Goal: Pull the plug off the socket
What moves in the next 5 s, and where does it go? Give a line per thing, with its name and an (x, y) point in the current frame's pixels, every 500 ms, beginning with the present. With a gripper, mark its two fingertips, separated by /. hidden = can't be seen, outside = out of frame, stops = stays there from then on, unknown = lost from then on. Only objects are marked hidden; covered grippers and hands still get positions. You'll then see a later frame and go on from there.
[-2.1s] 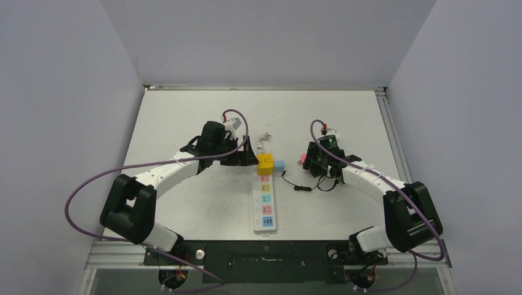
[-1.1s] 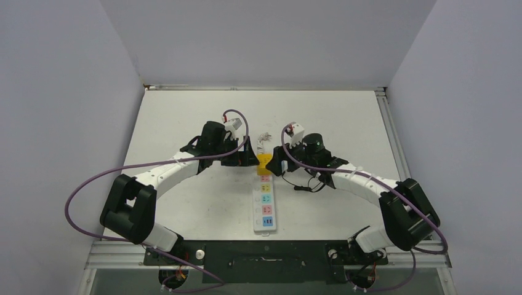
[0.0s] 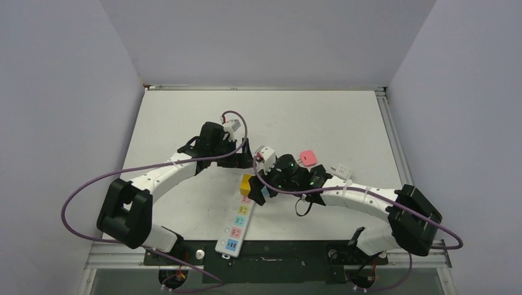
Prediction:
white power strip: (240, 216) (240, 216) (238, 214) (236, 210) (236, 208) (235, 208) (236, 207) (238, 205) stops
yellow cube adapter: (249, 185) (249, 185) (249, 185) (251, 183) (254, 179) (254, 180) (255, 179) (257, 177) stops
robot's left gripper: (238, 163)/(256, 164) (231, 169)/(250, 173) (235, 173)/(253, 179) (237, 178)/(255, 186) (237, 180)/(255, 189) (242, 180)/(256, 188) (244, 181)/(256, 187) (247, 179)/(259, 186) stops
robot's right gripper: (248, 196)/(263, 179) (258, 194)/(272, 178) (259, 195)/(266, 185) (259, 194)/(265, 189) (260, 193)/(266, 187) (259, 193)/(265, 187) (259, 193)/(265, 187) (263, 191)/(269, 186) stops

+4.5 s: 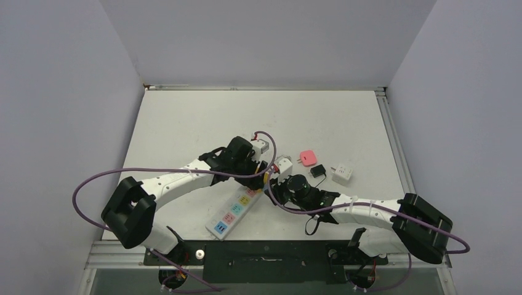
robot's left gripper: (250, 178)/(261, 185) (250, 179)/(261, 186) (250, 179)/(261, 186) (253, 177)/(264, 183) (249, 175)/(260, 181) (246, 173)/(258, 179) (238, 168)/(257, 177) (234, 166)/(253, 172) (212, 159)/(233, 159) (190, 150)/(212, 147) (189, 149)/(211, 146)
robot's right gripper: (266, 190)/(272, 186) (265, 193)/(271, 188) (266, 192)/(272, 187) (269, 190)/(275, 185) (264, 193)/(270, 188) (283, 176)/(290, 174) (313, 173)/(320, 174) (310, 175)/(326, 178) (301, 167)/(324, 172) (262, 173)/(285, 178) (238, 173)/(262, 177)

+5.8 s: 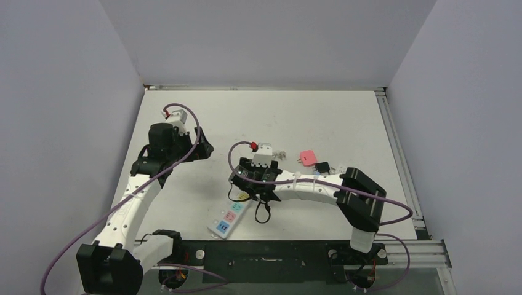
white power strip: (239, 203) (264, 200) (267, 198) (266, 199) (265, 200) (263, 202) (262, 200) (261, 203) stops
robot's left gripper: (191, 150)/(212, 147) (221, 164)/(240, 165) (245, 183)/(260, 184) (259, 194)/(264, 194) (260, 196)/(264, 195) (259, 195)/(263, 195) (257, 196)/(262, 196) (257, 198)/(261, 198) stops
robot's right gripper: (246, 174)/(265, 176) (267, 170)/(285, 169) (271, 170)/(288, 170) (270, 169)/(285, 168) (269, 173)/(285, 172) (271, 169)/(287, 170) (269, 174)/(285, 175) (269, 177)/(286, 178) (270, 179)/(287, 181) (271, 180)/(287, 182) (271, 182)/(287, 185)

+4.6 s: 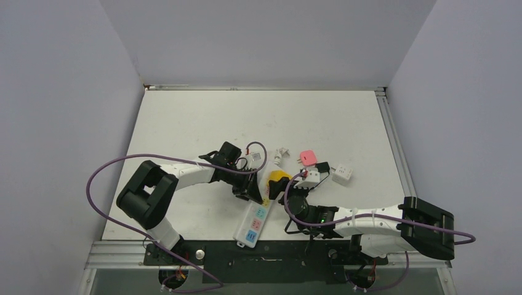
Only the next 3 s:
white power strip: (261, 207) (259, 204) (256, 200) (252, 193) (244, 189) (237, 184) (231, 181)
yellow cube adapter: (278, 180) (279, 177) (281, 173) (286, 169) (294, 168) (303, 168) (310, 167)
robot's left gripper: (258, 201)/(262, 201) (257, 202)/(261, 201) (255, 197)/(259, 197) (247, 187)/(251, 186) (231, 176)/(238, 174) (215, 171)/(234, 167) (181, 149)/(204, 142)
robot's right gripper: (271, 181)/(287, 183) (272, 182)/(287, 186) (276, 169)/(291, 174) (282, 167)/(297, 172) (302, 162)/(317, 168) (301, 161)/(321, 168) (316, 148)/(337, 156)

